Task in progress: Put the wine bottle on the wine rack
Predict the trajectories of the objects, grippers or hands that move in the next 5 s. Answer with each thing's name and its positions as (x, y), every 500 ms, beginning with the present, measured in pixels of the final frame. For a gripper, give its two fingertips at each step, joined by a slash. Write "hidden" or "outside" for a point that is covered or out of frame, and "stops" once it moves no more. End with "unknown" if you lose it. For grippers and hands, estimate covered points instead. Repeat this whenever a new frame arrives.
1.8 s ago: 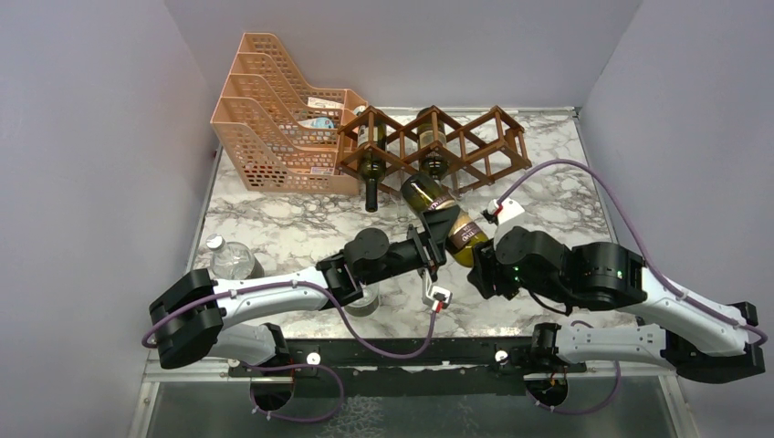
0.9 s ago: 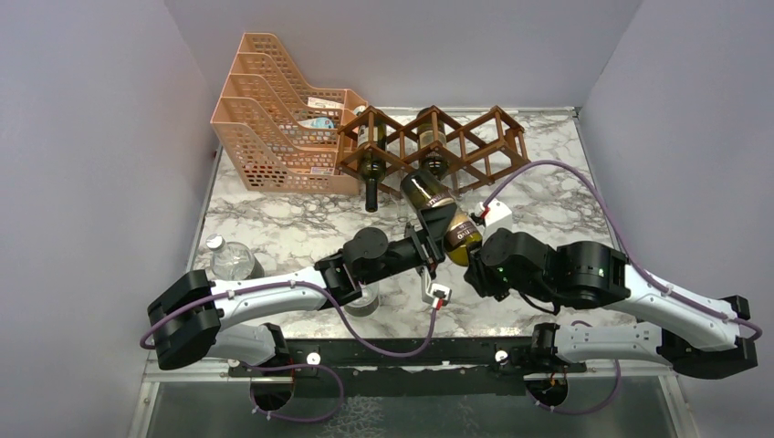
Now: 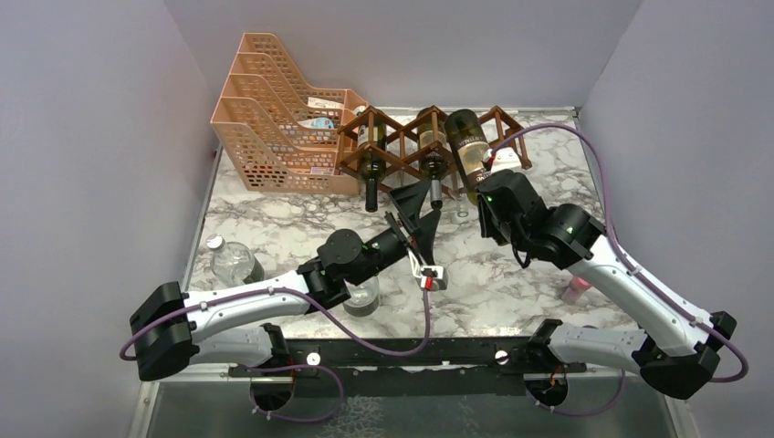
green wine bottle: (472, 162) (490, 186) (502, 202) (499, 203) (496, 198) (494, 181) (492, 165) (490, 154) (489, 146) stops
robot's left gripper: (431, 180)/(440, 209) (387, 160)/(426, 187) (378, 163)/(420, 185) (377, 162)/(419, 185) (376, 164)/(418, 187) (377, 162)/(418, 187) (383, 174)/(421, 199) stops
robot's right gripper: (482, 216)/(494, 213) (493, 235)/(504, 234) (497, 248)/(508, 249) (491, 253)/(502, 254) (491, 239)/(501, 240) (488, 223)/(498, 223) (485, 206)/(494, 207) (485, 194)/(495, 194) (486, 188)/(496, 187) (481, 176)/(500, 173) (483, 160)/(512, 157)

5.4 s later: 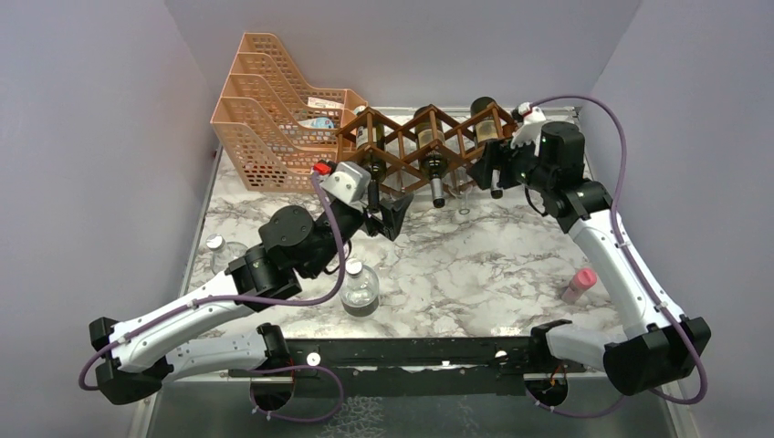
clear bottle with red and black label: (359, 290) (359, 290) (359, 290) (361, 289) (363, 288) (366, 286) (374, 286) (375, 285) (371, 286) (368, 284) (367, 278)
robot's left gripper: (370, 167)/(411, 192) (342, 160)/(385, 182) (314, 157)/(360, 174) (297, 156)/(344, 169) (295, 156)/(343, 168) (324, 174)/(368, 186) (343, 212)/(380, 222) (344, 237)/(375, 241) (330, 247)/(362, 245) (323, 252)/(356, 248) (331, 256)/(360, 252)
robot's right gripper: (467, 170)/(492, 164) (414, 221)/(427, 206) (368, 269)/(377, 243) (348, 284)/(355, 259) (345, 275)/(349, 263) (364, 267)/(370, 256) (389, 271)/(395, 262) (402, 277)/(408, 269) (403, 305)/(409, 297) (407, 313)/(412, 305) (401, 308)/(410, 298)

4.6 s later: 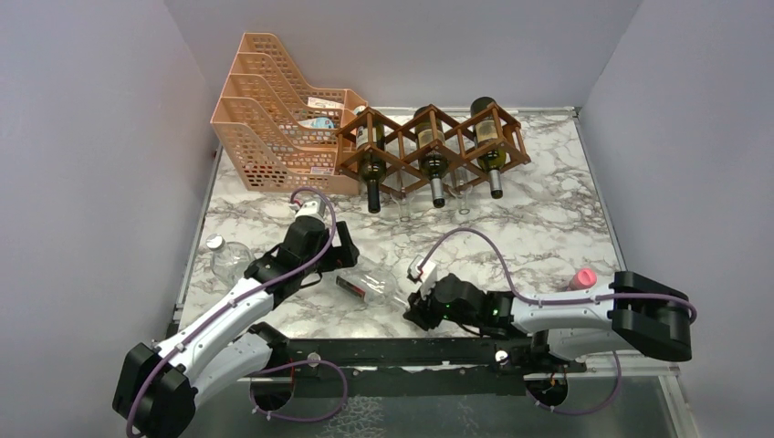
clear bottle with red and black label: (368, 283) (366, 277) (364, 275) (364, 274) (369, 275) (376, 264) (385, 202) (439, 119) (451, 121) (463, 123) (463, 125)
robot's left gripper: (325, 254)/(357, 250) (332, 255)/(359, 251) (335, 253)/(360, 250) (333, 252)/(357, 249) (326, 247)/(352, 244) (307, 228)/(336, 224) (289, 220)/(319, 213) (292, 225)/(323, 219) (300, 228)/(332, 223) stops
robot's right gripper: (405, 312)/(411, 304) (399, 308)/(409, 296) (385, 306)/(395, 294) (387, 303)/(393, 295) (396, 307)/(402, 298) (402, 297)/(408, 288) (408, 255)/(417, 247) (443, 166)/(455, 163) (466, 152)/(478, 151) (463, 161)/(474, 160) (459, 159)/(475, 159)

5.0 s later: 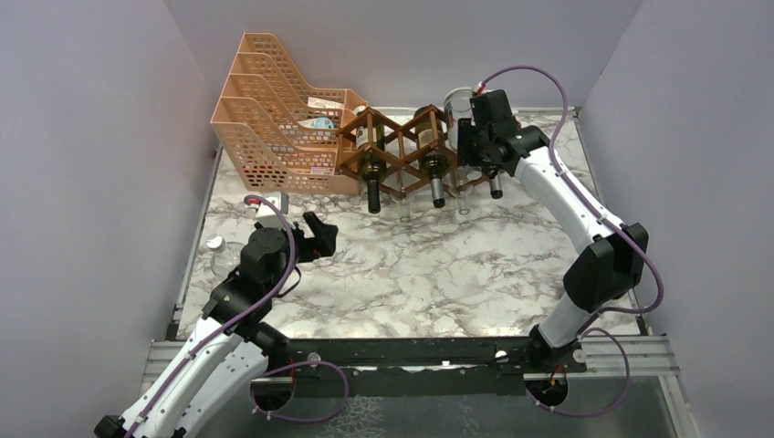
plain clear glass bottle: (233, 261) (233, 261) (233, 261) hidden hidden hidden hidden (239, 261) (266, 255) (300, 249) (319, 252)
robot's left gripper: (303, 230)/(335, 226) (303, 229)/(335, 226) (271, 190)/(313, 189) (218, 189)/(262, 177) (193, 224)/(230, 202) (198, 234)/(219, 217) (193, 244)/(219, 222) (203, 239)/(216, 229) (239, 220)/(253, 215) (282, 211)/(295, 209) (309, 210)/(330, 213)
robot's right gripper: (459, 158)/(475, 158) (461, 142)/(484, 143) (461, 148)/(483, 146) (462, 163)/(483, 158) (469, 171)/(489, 164) (473, 174)/(494, 166) (473, 175)/(494, 168) (475, 176)/(495, 168) (474, 178)/(494, 170) (468, 180)/(488, 173) (462, 183)/(483, 175)

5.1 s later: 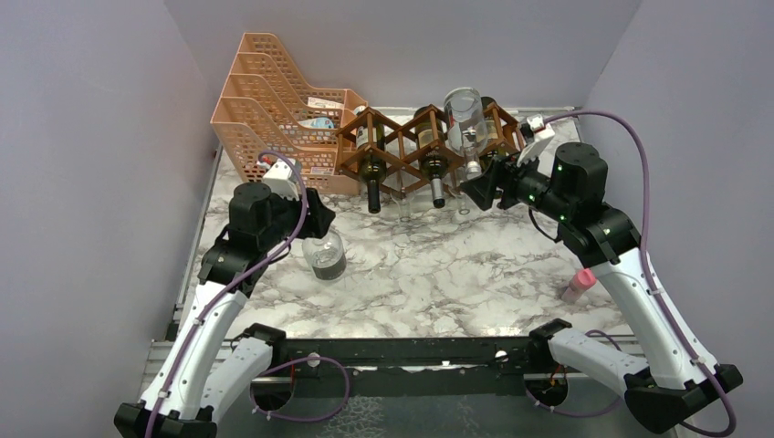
plain clear glass bottle: (323, 253) (323, 252) (323, 252) (324, 253) (326, 254) (339, 255) (348, 261) (353, 266) stops
robot's left gripper: (309, 208)/(334, 212) (292, 185)/(322, 189) (249, 172)/(284, 171) (231, 177)/(266, 172) (232, 177)/(268, 171) (268, 181)/(301, 179) (312, 223)/(340, 223) (315, 238)/(343, 236) (319, 245)/(345, 242) (325, 246)/(348, 244) (327, 245)/(348, 244)
robot's right gripper: (462, 184)/(482, 176) (435, 200)/(451, 187) (349, 240)/(363, 221) (308, 239)/(324, 220) (307, 235)/(314, 226) (341, 247)/(347, 237) (373, 267)/(380, 258) (394, 296)/(400, 288) (398, 303)/(404, 295) (390, 301)/(399, 291) (384, 299)/(391, 291)

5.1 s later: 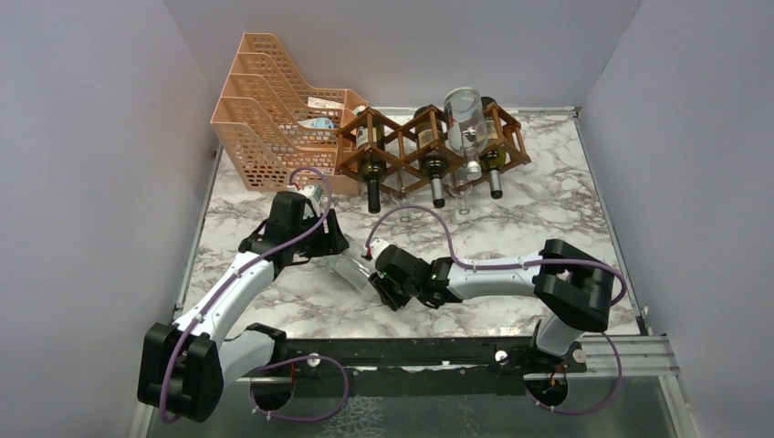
plain clear glass bottle: (357, 269) (357, 269) (362, 269) (376, 269) (380, 231) (383, 171) (398, 121) (399, 122) (400, 128) stops
robot's left gripper: (328, 245)/(348, 244) (328, 245)/(348, 244) (319, 245)/(349, 241) (309, 221)/(341, 218) (291, 202)/(326, 202) (278, 196)/(315, 197) (292, 205)/(327, 206) (303, 214)/(335, 216) stops
robot's right gripper: (383, 298)/(390, 291) (382, 297)/(389, 289) (385, 297)/(392, 290) (404, 301)/(411, 293) (406, 286)/(414, 279) (394, 212)/(405, 206) (403, 156)/(415, 156) (394, 162)/(405, 163) (392, 166)/(403, 168) (391, 164)/(402, 166) (385, 150)/(411, 155)

